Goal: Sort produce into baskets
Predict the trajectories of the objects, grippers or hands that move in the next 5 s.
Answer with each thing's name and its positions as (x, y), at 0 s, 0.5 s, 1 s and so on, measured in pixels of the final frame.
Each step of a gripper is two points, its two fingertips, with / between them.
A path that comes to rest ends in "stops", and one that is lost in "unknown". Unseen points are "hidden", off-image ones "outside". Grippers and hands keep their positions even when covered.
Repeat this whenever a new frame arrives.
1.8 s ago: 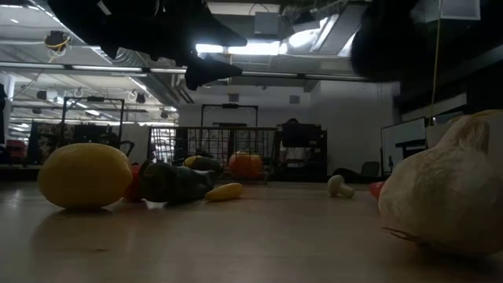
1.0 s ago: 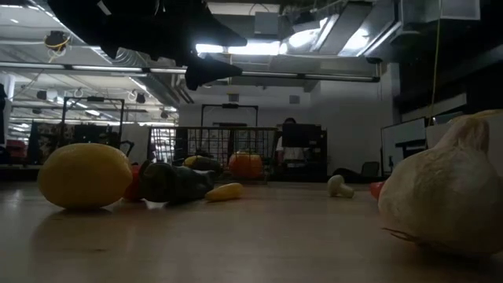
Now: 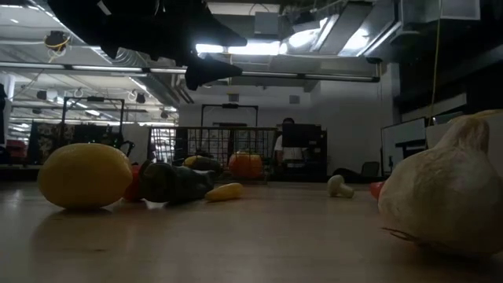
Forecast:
red chili pepper: (407, 193) (407, 193) (407, 193) (407, 193) (407, 193) (407, 193) (407, 193) (404, 193) (398, 190) (415, 152) (451, 93)
robot's right gripper: outside outside outside outside outside/(363, 14) (345, 77)/(389, 122) (418, 130)/(457, 144) (434, 171)/(473, 176) (443, 187)/(465, 189) (436, 151)/(450, 154) outside

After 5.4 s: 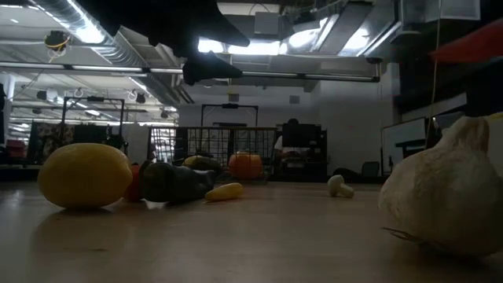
red chili pepper: (479, 46) (494, 65) (499, 89) (499, 94) (499, 103) (498, 115) (498, 119) stops
dark green pepper: (176, 182) (176, 182) (176, 182) (176, 182) (176, 182) (176, 182) (176, 183) (177, 183) (173, 183) (177, 159) (207, 101)
yellow lemon: (85, 176) (85, 176) (85, 176) (85, 176) (85, 176) (85, 176) (85, 176) (85, 176) (78, 176) (65, 175) (58, 175)
small red tomato: (134, 183) (134, 183) (134, 183) (134, 183) (134, 183) (134, 183) (134, 183) (134, 183) (128, 183) (119, 182) (117, 182)
robot's left gripper: (243, 75)/(249, 46) (243, 75)/(249, 46) (243, 74)/(249, 44) (243, 68)/(247, 35) (240, 71)/(246, 37) (206, 110)/(218, 86) (188, 154)/(205, 137) (182, 186)/(203, 173) (186, 191)/(206, 179) (191, 188)/(200, 182) (216, 171)/(223, 165)

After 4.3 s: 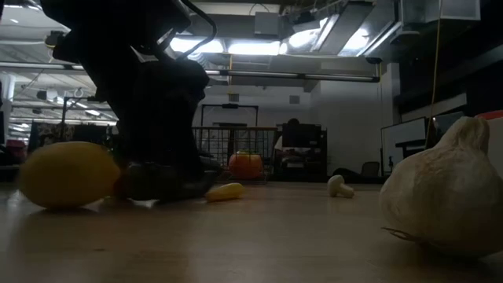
dark green pepper: (165, 182) (195, 124) (225, 67) (255, 9) hidden hidden hidden hidden hidden hidden hidden
yellow lemon: (68, 175) (61, 175) (54, 175) (47, 175) stops
robot's left gripper: (189, 189)/(202, 181) (197, 184)/(205, 179) (260, 122)/(267, 111) outside outside outside outside outside outside outside outside

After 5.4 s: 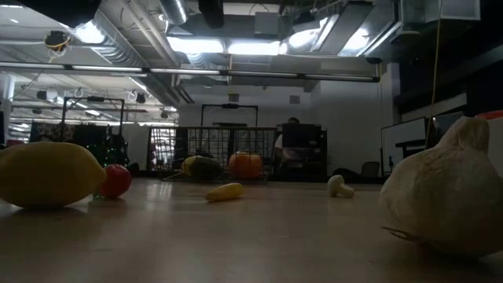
dark green pepper: hidden hidden (225, 1) (227, 3) (231, 2) hidden hidden (262, 3) (264, 6) stops
robot's right gripper: outside outside outside outside outside outside (326, 3)/(339, 16) (321, 61)/(326, 67) (301, 22)/(301, 37) (300, 22)/(302, 39) outside/(302, 47)

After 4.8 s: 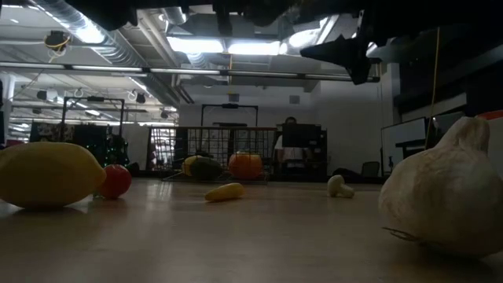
dark green pepper: (265, 9) (266, 8) (271, 7) (283, 5) (293, 5) (298, 6) (303, 5) hidden hidden hidden hidden
robot's left gripper: outside outside outside outside outside outside outside (308, 3)/outside (308, 10)/outside stops
robot's right gripper: (302, 6)/(302, 43) outside/(297, 29) outside/(296, 21) outside/(294, 16) outside outside outside outside outside outside outside

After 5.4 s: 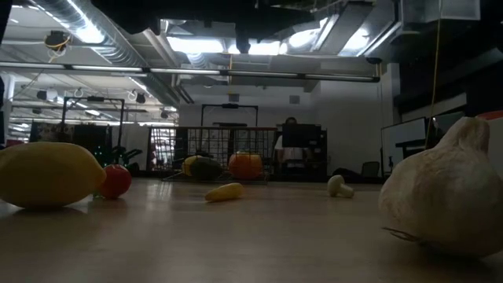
robot's left gripper: (308, 14)/outside (308, 14)/outside (308, 14)/outside (305, 20)/(315, 0) (298, 36)/(309, 19) (290, 56)/(301, 40) (289, 59)/(299, 43) (287, 63)/(298, 47) (281, 74)/(291, 62) stops
robot's right gripper: outside outside outside outside outside outside/(464, 33) outside/(420, 44) (380, 49)/(380, 76) (348, 116)/(348, 126) (335, 157)/(335, 158) (335, 181)/(335, 178)

